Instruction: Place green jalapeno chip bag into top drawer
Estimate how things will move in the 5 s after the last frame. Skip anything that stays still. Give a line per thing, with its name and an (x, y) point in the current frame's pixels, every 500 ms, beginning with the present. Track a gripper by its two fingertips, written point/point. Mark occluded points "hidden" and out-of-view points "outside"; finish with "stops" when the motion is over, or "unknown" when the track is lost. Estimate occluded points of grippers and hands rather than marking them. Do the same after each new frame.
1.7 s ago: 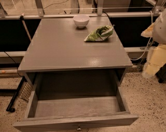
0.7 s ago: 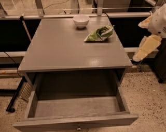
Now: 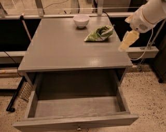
green jalapeno chip bag: (100, 34) (100, 34) (100, 34) (100, 34) (100, 34) (100, 34) (101, 35) (102, 35) (101, 34) (105, 36) (108, 39)
robot gripper: (121, 50)/(125, 20) (116, 49)/(120, 20) (109, 47)/(113, 20) (103, 45)/(108, 19) (100, 43)/(105, 17) (101, 38)/(104, 23) (102, 32)/(103, 29) (104, 32)/(104, 28) (104, 30)/(103, 27) (108, 32)/(107, 29) (113, 33)/(111, 30)

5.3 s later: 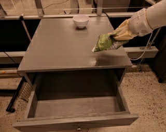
green jalapeno chip bag: (109, 43) (106, 52) (99, 65) (99, 68) (98, 78) (94, 85) (91, 92) (89, 92) (87, 90) (87, 89) (87, 88)
robot gripper: (114, 38)/(112, 34) (110, 47)/(109, 44) (104, 60)/(103, 57) (104, 64)/(103, 60) (103, 73)/(102, 69) (99, 81)/(98, 77) (95, 89)/(95, 85) (93, 89)/(93, 85) (92, 87)/(91, 84) (91, 86)/(91, 83) (91, 86)/(91, 83)

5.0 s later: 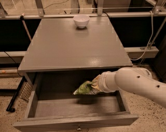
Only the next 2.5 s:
green jalapeno chip bag: (87, 88) (86, 88) (86, 88) (89, 93) (90, 94) (90, 94)
robot gripper: (91, 86)/(91, 83) (90, 86)/(90, 82) (90, 86)/(90, 82) (89, 93)/(93, 74) (92, 98)/(99, 71) (96, 100)/(104, 70)

